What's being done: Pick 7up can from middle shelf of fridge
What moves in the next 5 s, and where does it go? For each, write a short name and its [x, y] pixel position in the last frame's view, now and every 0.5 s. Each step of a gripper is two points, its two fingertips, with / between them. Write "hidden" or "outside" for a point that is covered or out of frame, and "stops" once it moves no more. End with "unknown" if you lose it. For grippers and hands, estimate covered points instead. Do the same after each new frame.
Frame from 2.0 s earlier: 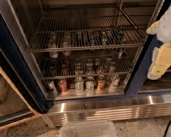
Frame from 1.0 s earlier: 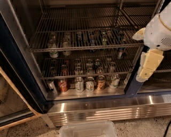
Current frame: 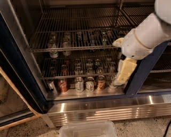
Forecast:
yellow two-finger gripper: [115, 84]/[113, 44] [103, 82]/[103, 43] [100, 83]/[101, 43] [95, 86]/[97, 47] [84, 90]/[87, 52] [77, 91]/[78, 52] [75, 92]/[77, 52] [67, 96]/[74, 57] [61, 95]/[70, 57] [55, 93]/[66, 57] [46, 95]/[61, 60]

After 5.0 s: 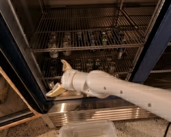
yellow two-finger gripper: [46, 95]/[61, 60] [42, 94]/[60, 62] [43, 92]/[62, 63] [41, 91]/[63, 63] [39, 90]/[65, 65] [41, 86]/[69, 64] [41, 86]/[70, 64] [40, 83]/[71, 63] [39, 82]/[72, 62] [38, 80]/[73, 61] [38, 77]/[72, 60]

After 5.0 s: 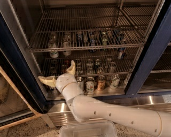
yellow two-finger gripper: [38, 77]/[72, 60] [40, 72]/[72, 58] [40, 69]/[72, 56] [40, 67]/[72, 55] [41, 62]/[71, 51] [40, 61]/[70, 50] [40, 59]/[70, 48] [43, 54]/[69, 46] [44, 52]/[67, 45] [44, 50]/[66, 44] [40, 50]/[61, 44]

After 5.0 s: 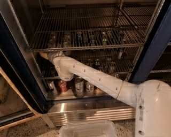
white and green 7up can: [53, 49] [53, 49] [53, 49] [53, 49] [53, 49] [53, 49] [52, 48] [52, 48] [52, 49] [52, 52] [52, 53]
yellow two-finger gripper: [40, 50]/[61, 44] [40, 50]/[60, 43] [41, 49]/[61, 44] [43, 48]/[60, 44] [45, 47]/[59, 44] [46, 46]/[57, 44] [47, 45]/[55, 43] [47, 45]/[55, 43] [47, 46]/[55, 44] [47, 49]/[55, 47] [47, 51]/[55, 49]

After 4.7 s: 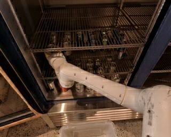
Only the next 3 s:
white and green 7up can: [52, 53] [52, 54] [52, 57] [50, 62] [49, 65] [49, 69] [49, 74]
yellow two-finger gripper: [47, 50]/[55, 48] [47, 51]/[55, 49] [45, 55]/[55, 52] [42, 60]/[54, 56] [41, 64]/[53, 59] [40, 68]/[53, 62] [40, 73]/[53, 67]

